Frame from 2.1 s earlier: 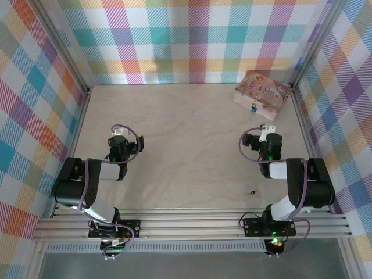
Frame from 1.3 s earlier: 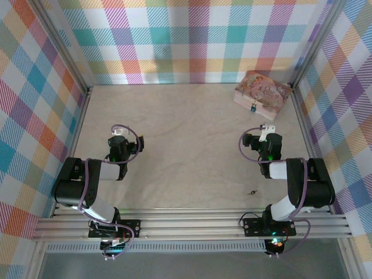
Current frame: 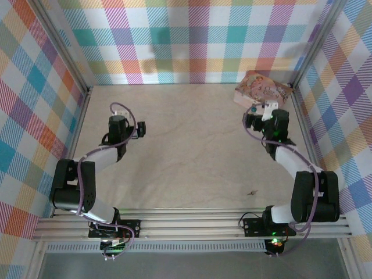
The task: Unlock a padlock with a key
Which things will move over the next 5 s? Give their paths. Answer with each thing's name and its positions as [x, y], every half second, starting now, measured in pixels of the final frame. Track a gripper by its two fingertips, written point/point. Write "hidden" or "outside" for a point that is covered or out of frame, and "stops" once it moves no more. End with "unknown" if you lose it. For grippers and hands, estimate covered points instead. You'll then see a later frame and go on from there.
pink illustrated tin box: [263, 95] [262, 96] [261, 97] [257, 99] [239, 109] [216, 125] [210, 129] [210, 129] [201, 126] [189, 122] [168, 122]
small blue padlock: [254, 108] [253, 109] [251, 110] [248, 112] [232, 124] [209, 142] [205, 146] [205, 146] [198, 143] [188, 139] [171, 139]
robot's left gripper: [121, 122]/[141, 123] [147, 118]/[162, 116] [164, 118]/[177, 117] [165, 120]/[178, 120] [160, 121]/[174, 120] [150, 123]/[165, 121] [159, 124]/[171, 121] [183, 120]/[192, 118] [185, 122]/[191, 120] [166, 120]/[171, 118] [145, 125]/[149, 122]
robot's right gripper: [249, 113]/[270, 113] [245, 92]/[264, 93] [238, 94]/[254, 92] [238, 99]/[246, 97] [224, 112]/[231, 109] [194, 134]/[202, 130] [208, 124]/[224, 121] [229, 130]/[242, 136] [225, 127]/[232, 131] [207, 120]/[213, 123] [185, 117]/[192, 119]

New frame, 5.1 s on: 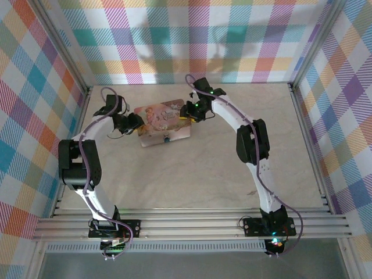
small metal keys on a ring: [252, 192] [252, 192] [252, 192] [252, 192] [252, 192] [252, 192] hidden hidden hidden [193, 165] hidden
robot's left gripper: [140, 126]/[145, 123] [134, 129]/[139, 126] [133, 132]/[143, 127] [135, 137]/[147, 132] [164, 147]/[177, 147] [188, 150]/[198, 152] [191, 148]/[201, 151] [190, 148]/[200, 152] [180, 145]/[191, 148] [169, 147]/[180, 148] [185, 159]/[191, 161]
robot's right gripper: [181, 116]/[187, 118] [172, 116]/[181, 118] [174, 115]/[187, 118] [204, 131]/[220, 134] [237, 167]/[255, 173] [254, 185]/[269, 195] [249, 188]/[256, 194] [248, 187]/[250, 188] [220, 167]/[220, 167] [192, 159]/[200, 161] [208, 160]/[217, 164]

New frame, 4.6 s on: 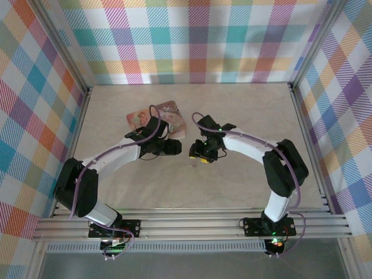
small metal keys on a ring: [193, 165] hidden hidden hidden hidden hidden [193, 147] [192, 148] [194, 148] [196, 149] [194, 154]
robot's left gripper: [171, 148]/[181, 149] [186, 161]/[192, 161] [193, 165]/[201, 164] [196, 164]/[196, 164] [195, 159]/[195, 159] [193, 148]/[193, 148] [195, 141]/[195, 141] [193, 143]/[193, 143] [193, 143]/[193, 143] [195, 146]/[195, 146] [180, 147]/[185, 152]
robot's right gripper: [193, 155]/[202, 158] [209, 162]/[218, 165] [214, 162]/[222, 166] [219, 165]/[228, 169] [219, 161]/[227, 166] [214, 151]/[220, 151] [193, 155]/[199, 149] [190, 147]/[193, 144] [194, 148]/[194, 148] [198, 152]/[198, 152] [197, 158]/[197, 158]

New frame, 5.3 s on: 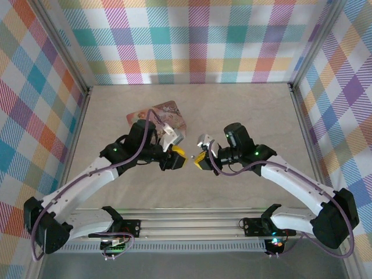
small metal keys on a ring: [193, 158] [194, 159] [191, 153] [187, 141] [189, 134] [188, 134] [189, 139] [190, 147] stops
robot's left gripper: [185, 153]/[188, 159] [195, 157]/[197, 162] [194, 149]/[194, 149] [188, 136]/[188, 136] [190, 133]/[190, 133] [189, 132]/[189, 132] [181, 134]/[185, 133] [185, 144]/[188, 147] [189, 149]/[191, 151] [192, 149]/[192, 149] [191, 145]/[191, 145]
robot's right gripper: [196, 161]/[196, 161] [196, 164]/[196, 164] [200, 159]/[204, 152] [199, 139]/[205, 140] [189, 130]/[192, 132] [190, 129]/[190, 129] [192, 130]/[192, 130] [193, 142]/[193, 142] [192, 143]/[193, 143] [197, 139]/[200, 139] [200, 136]/[202, 137]

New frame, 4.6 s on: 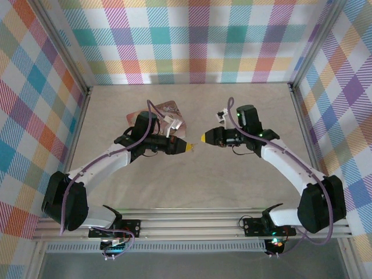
small metal keys on a ring: [193, 147] [192, 146] [191, 145] [190, 142] [188, 142] [187, 145] [188, 146] [186, 146] [175, 143] [141, 141] [130, 142]
robot's left gripper: [192, 148]/[192, 148] [191, 145]/[191, 145] [191, 144]/[191, 144] [189, 143]/[189, 143] [179, 140]/[181, 142] [186, 142]/[187, 144] [188, 144]/[189, 144] [187, 145]/[187, 145] [176, 140]/[176, 140] [138, 136]/[138, 136] [126, 140]/[126, 140]
robot's right gripper: [201, 138]/[204, 138] [199, 136]/[201, 136] [193, 139]/[193, 139] [192, 138]/[193, 138] [191, 138]/[191, 138] [190, 141]/[190, 141] [190, 141]/[190, 141] [190, 138]/[193, 136] [196, 128]/[203, 127] [187, 117]/[196, 118] [180, 116]/[190, 118]

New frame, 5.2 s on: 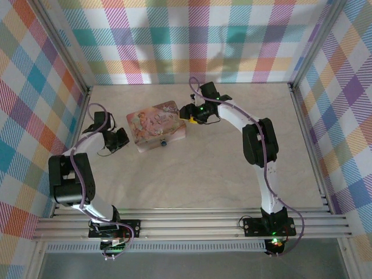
pink illustrated tin box: [156, 126] [167, 124] [180, 126] [183, 126] [183, 126] [183, 126] [183, 126] [183, 125] [182, 126] stops
small blue padlock: [164, 143] [170, 142] [182, 144] [182, 144] hidden hidden hidden hidden hidden hidden hidden
small metal keys on a ring: [128, 143] [142, 138] [153, 137] [147, 141] [153, 153] [156, 158] [158, 161] [160, 160] [161, 159] stops
robot's left gripper: [127, 140]/[127, 140] [140, 137]/[140, 137] [154, 133]/[154, 133] [145, 133]/[145, 133] [153, 148]/[153, 148] [156, 158]/[156, 158] [157, 159]/[157, 159] [160, 159]/[160, 159] [161, 160]/[161, 160] stops
robot's right gripper: [180, 117]/[188, 119] [184, 124]/[191, 126] [197, 129]/[207, 131] [208, 142]/[220, 144] [183, 155]/[194, 154] [177, 145]/[188, 145] [179, 144]/[188, 144] [182, 143]/[187, 143] [182, 145]/[186, 144] stops

